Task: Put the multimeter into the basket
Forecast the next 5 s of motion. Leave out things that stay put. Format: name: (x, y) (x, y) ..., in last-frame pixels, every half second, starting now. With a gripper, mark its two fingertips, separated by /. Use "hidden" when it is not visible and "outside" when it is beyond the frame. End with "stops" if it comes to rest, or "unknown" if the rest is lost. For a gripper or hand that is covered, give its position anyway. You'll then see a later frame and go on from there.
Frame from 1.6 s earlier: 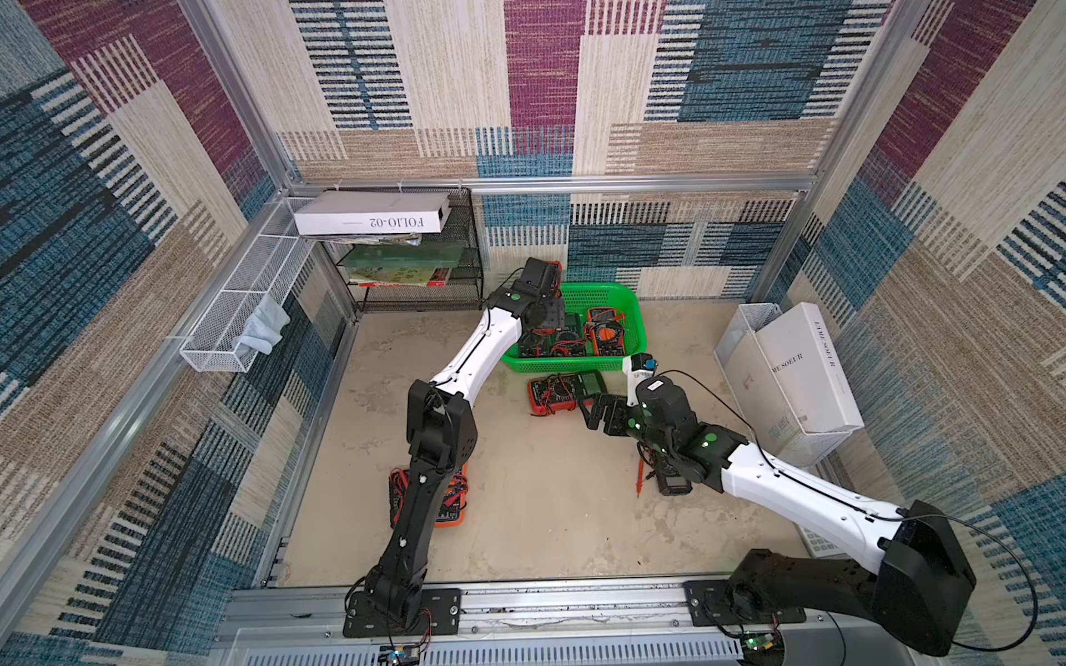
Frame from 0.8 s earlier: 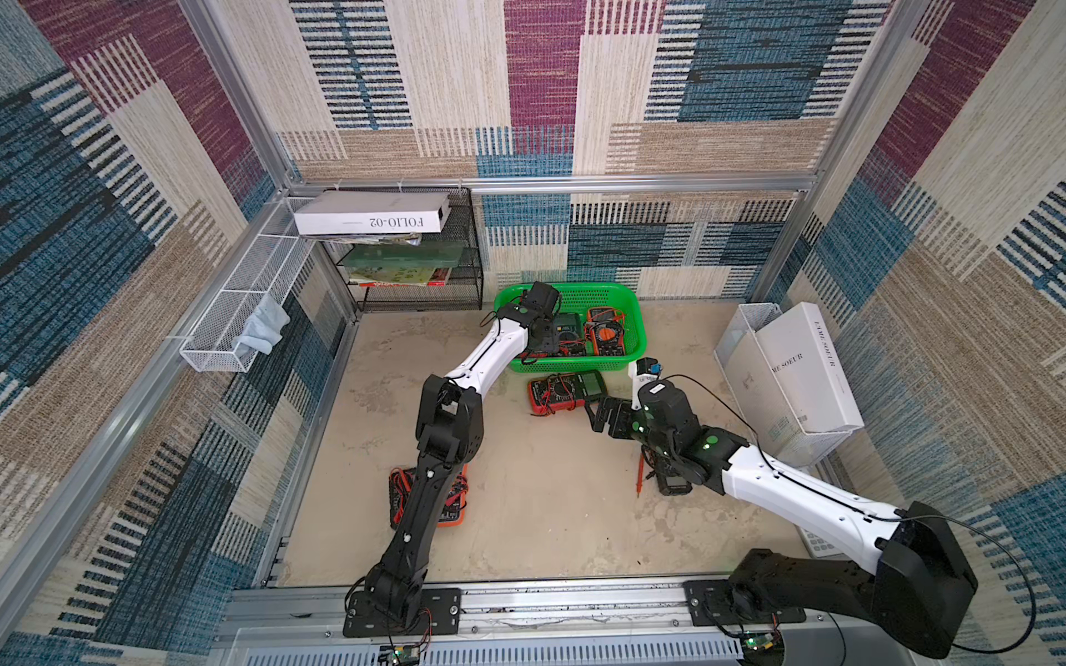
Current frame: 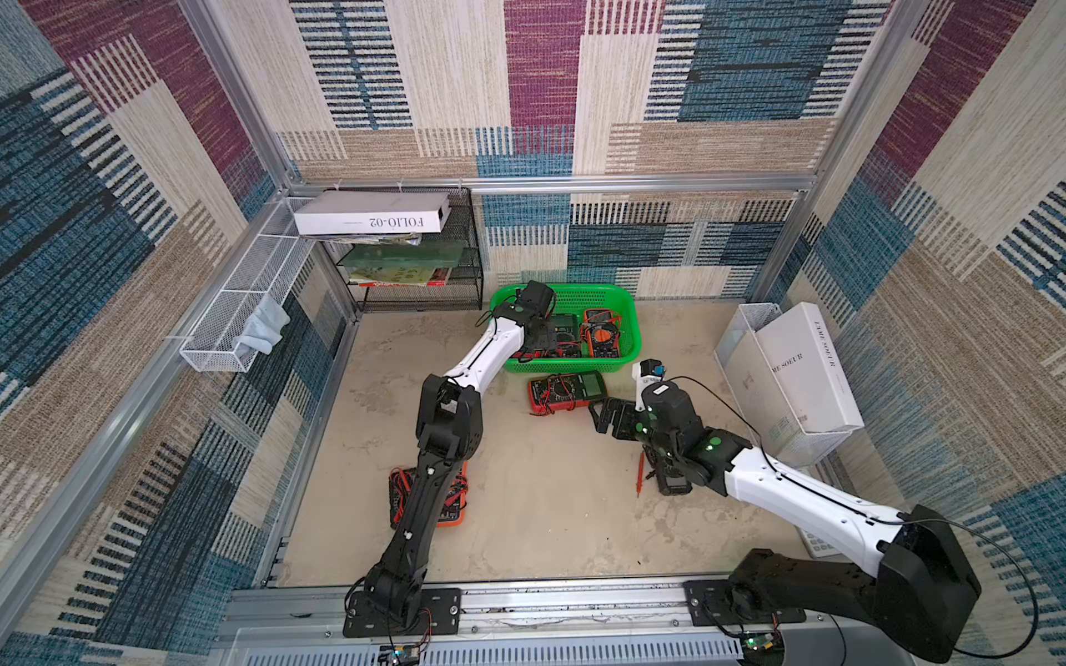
orange multimeter: (446, 485) (446, 485) (446, 485) (446, 485) (446, 485) (446, 485) (450, 485) (455, 486) (461, 480) (472, 461) (481, 416)
robot's left gripper: (509, 344)/(546, 340) (506, 320)/(545, 315) (494, 335)/(536, 332) (456, 403)/(501, 400) (427, 464)/(472, 453) (417, 477)/(461, 462) (426, 481)/(469, 465) (435, 490)/(476, 474) (439, 486)/(475, 472) (453, 463)/(490, 450) (462, 409)/(500, 400)
robot's right gripper: (590, 404)/(627, 409) (592, 404)/(629, 409) (593, 406)/(629, 411) (594, 413)/(631, 417) (590, 427)/(627, 429) (585, 431)/(621, 432) (583, 428)/(620, 430) (580, 425)/(616, 426) (569, 429)/(605, 429) (557, 421)/(594, 421) (562, 382)/(599, 383)

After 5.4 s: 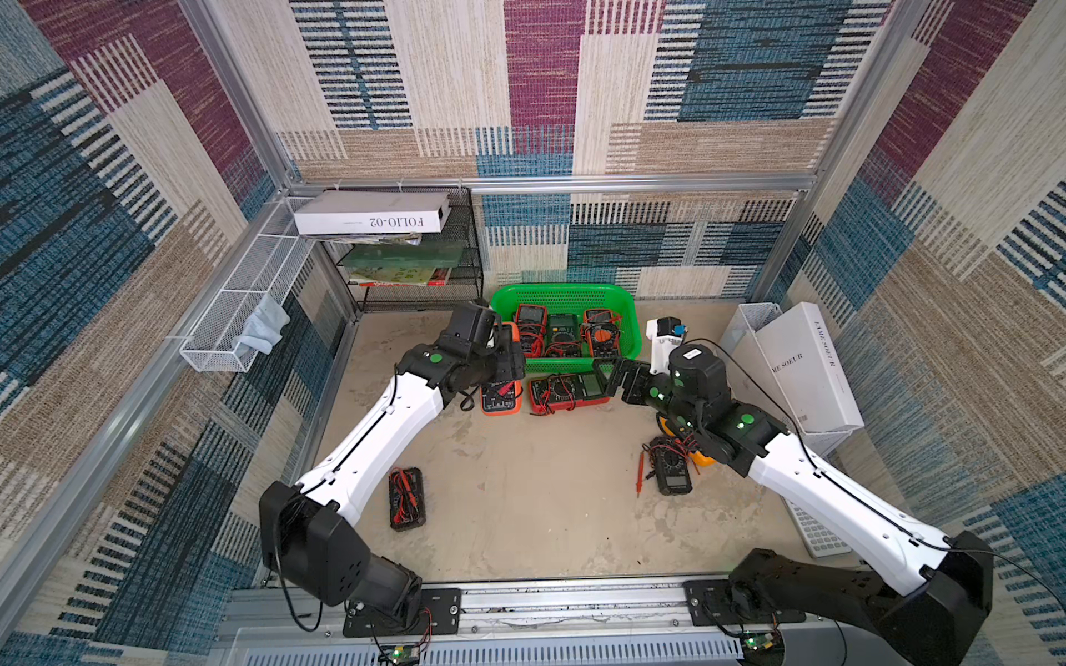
orange multimeter: (501, 370) (533, 341) (556, 323) (566, 321) (568, 326) stops
robot's left gripper: (485, 365)/(524, 359) (518, 336)/(555, 335) (545, 311)/(581, 314) (553, 306)/(587, 310) (557, 317)/(590, 320) (550, 325)/(582, 328) (546, 327)/(582, 330) (543, 313)/(582, 315) (526, 329)/(568, 329) (498, 401)/(539, 398) (507, 402)/(545, 403)
robot's right gripper: (595, 363)/(631, 368) (611, 378)/(644, 387) (616, 388)/(649, 397) (611, 387)/(644, 397) (609, 385)/(642, 395) (607, 385)/(640, 395) (609, 384)/(642, 393) (609, 386)/(643, 394) (608, 393)/(642, 401) (600, 411)/(634, 419) (599, 412)/(633, 420)

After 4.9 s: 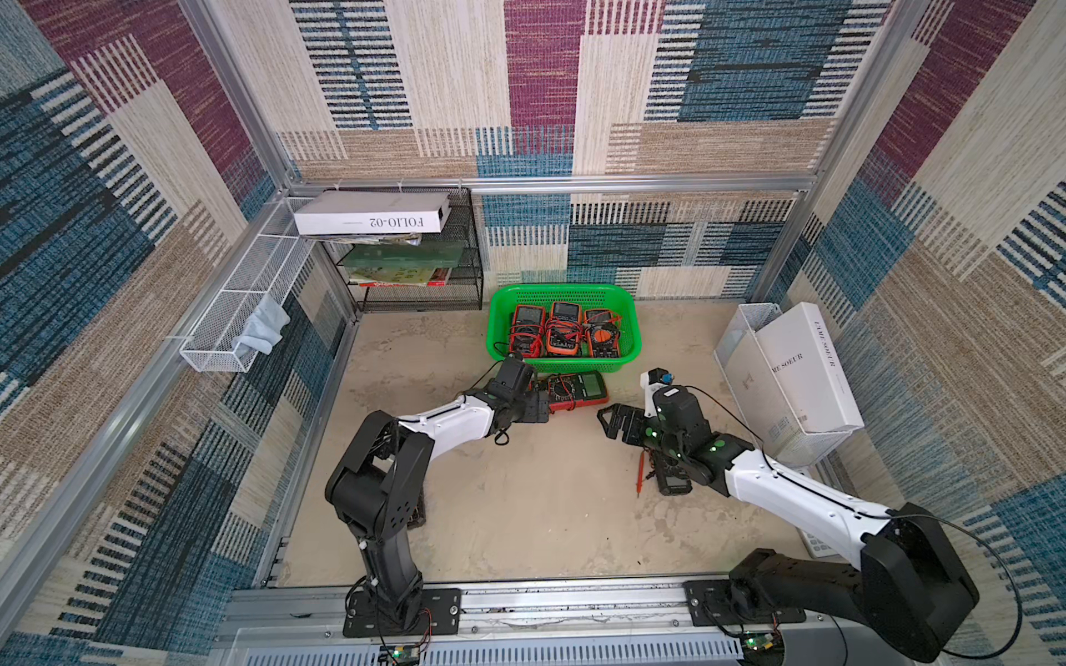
large red and black multimeter: (568, 391) (572, 388) (576, 388) (576, 388) (576, 388) (578, 388) (583, 386) (603, 398) stops
robot's left gripper: (505, 404)/(544, 405) (512, 391)/(548, 392) (529, 407)/(563, 409) (558, 423)/(591, 430) (548, 413)/(584, 422) (531, 385)/(567, 391) (542, 395)/(575, 402) (576, 422)/(609, 435) (559, 389)/(594, 403) (570, 394)/(602, 409) (574, 418)/(606, 431)
robot's right gripper: (599, 413)/(633, 421) (599, 411)/(633, 419) (597, 409)/(632, 416) (598, 409)/(632, 416) (603, 410)/(638, 418) (604, 410)/(639, 417) (607, 406)/(642, 414) (616, 401)/(651, 411) (617, 402)/(652, 417) (626, 400)/(662, 417) (628, 400)/(664, 418)

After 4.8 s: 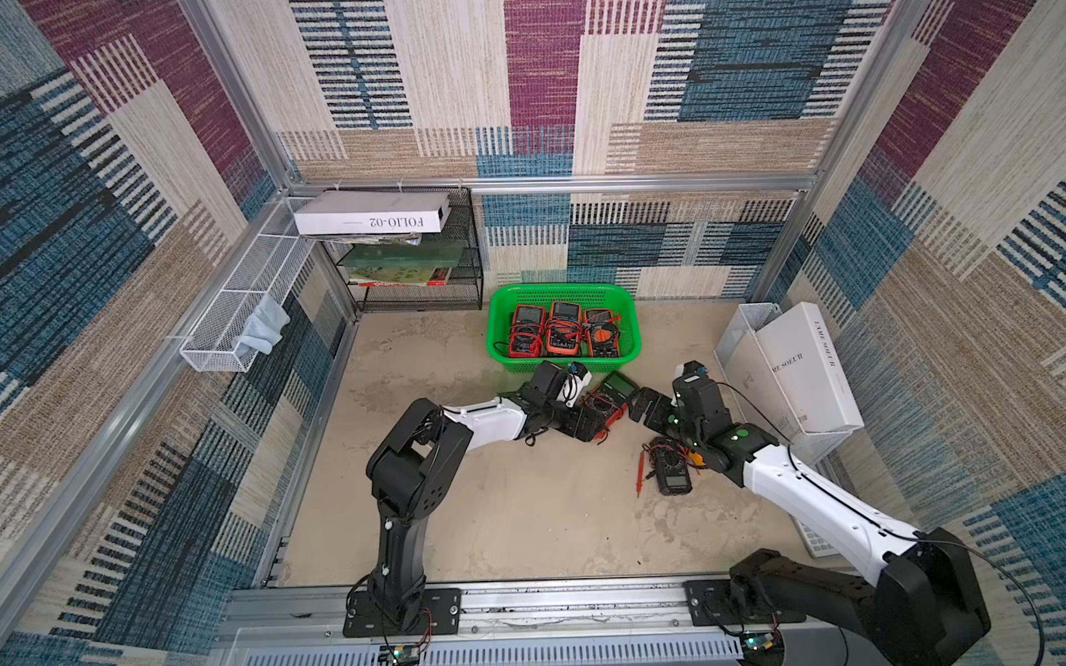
large red and black multimeter: (606, 405) (606, 407) (605, 408) (605, 408) (605, 408) (606, 408) (607, 409) (609, 412) (611, 376) (612, 335) (611, 309)
robot's left gripper: (573, 413)/(604, 427) (549, 406)/(587, 413) (496, 412)/(537, 406) (491, 414)/(531, 406) (494, 416)/(534, 408) (495, 418)/(535, 409) (496, 419)/(536, 410) (497, 416)/(537, 407) (514, 408)/(552, 401) (525, 399)/(561, 394) (527, 398)/(563, 394)
robot's right gripper: (629, 399)/(665, 416) (618, 397)/(655, 415) (601, 395)/(638, 415) (601, 392)/(638, 411) (598, 387)/(635, 404) (594, 389)/(630, 404) (596, 391)/(628, 404) (596, 393)/(632, 406) (594, 355)/(630, 365) (598, 312)/(635, 318) (593, 284)/(628, 285)

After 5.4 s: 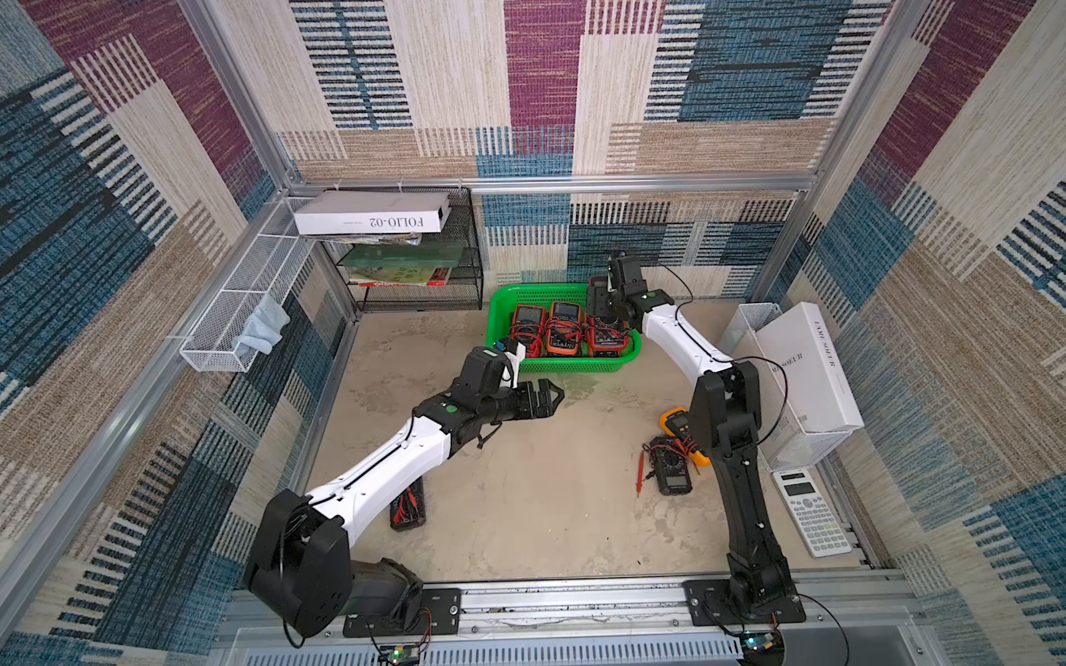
black multimeter with red probe: (670, 466) (670, 466) (670, 466) (670, 466) (670, 466) (669, 466) (667, 466) (663, 464) (656, 458) (649, 452) (637, 434)
robot's left gripper: (526, 399)/(563, 394) (526, 402)/(562, 397) (525, 401)/(561, 396) (519, 412)/(555, 408) (527, 430)/(563, 426) (539, 427)/(574, 424) (542, 426)/(577, 423) (545, 425)/(579, 422) (546, 424)/(581, 420) (538, 418)/(574, 414) (516, 412)/(554, 405)
robot's right gripper: (589, 298)/(622, 299) (581, 313)/(617, 313) (586, 305)/(624, 305) (598, 331)/(639, 331) (622, 385)/(663, 389) (647, 437)/(689, 444) (653, 462)/(695, 472) (649, 466)/(690, 475) (652, 468)/(680, 474) (640, 462)/(668, 466) (621, 439)/(649, 441)

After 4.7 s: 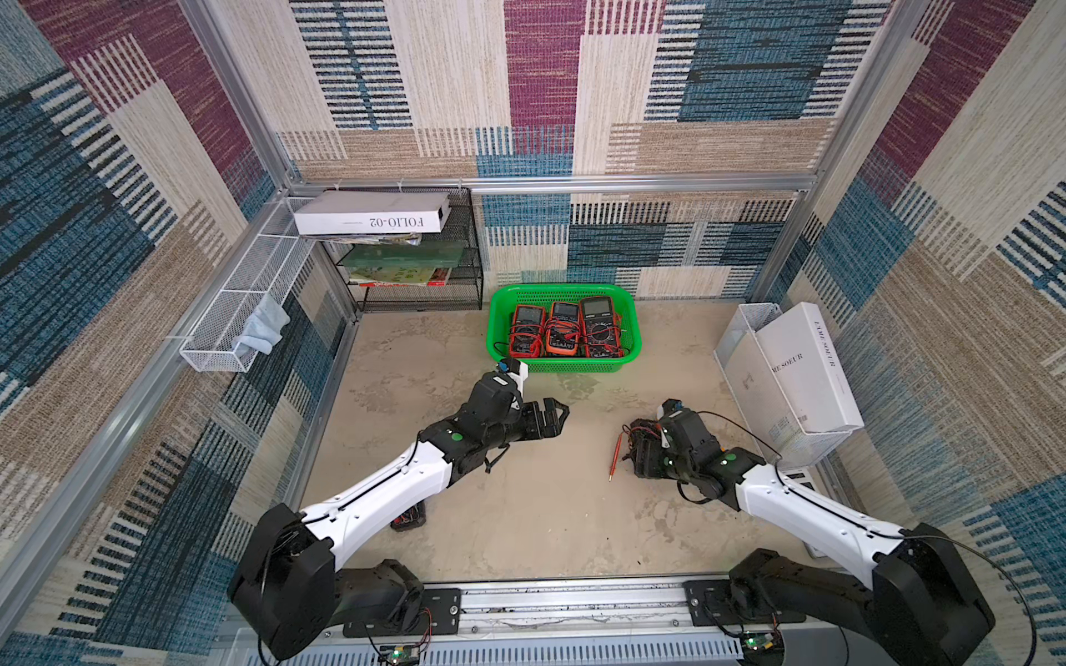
black multimeter with red probe: (646, 450) (631, 423) (620, 383) (621, 345) (615, 321) (608, 331) stops
robot's left gripper: (530, 415)/(567, 410) (510, 409)/(548, 401) (505, 407)/(542, 398) (500, 399)/(535, 389) (500, 401)/(534, 389) (500, 400)/(535, 388) (501, 402)/(535, 390) (504, 404)/(537, 392) (514, 409)/(546, 397) (527, 408)/(559, 397) (530, 408)/(562, 397)
robot's right gripper: (632, 453)/(661, 457) (617, 428)/(645, 429) (605, 386)/(634, 386) (606, 344)/(634, 346) (602, 319)/(629, 321) (597, 335)/(623, 336) (593, 339)/(630, 340) (620, 356)/(659, 361) (665, 394)/(704, 408) (666, 415)/(703, 433) (648, 422)/(685, 438)

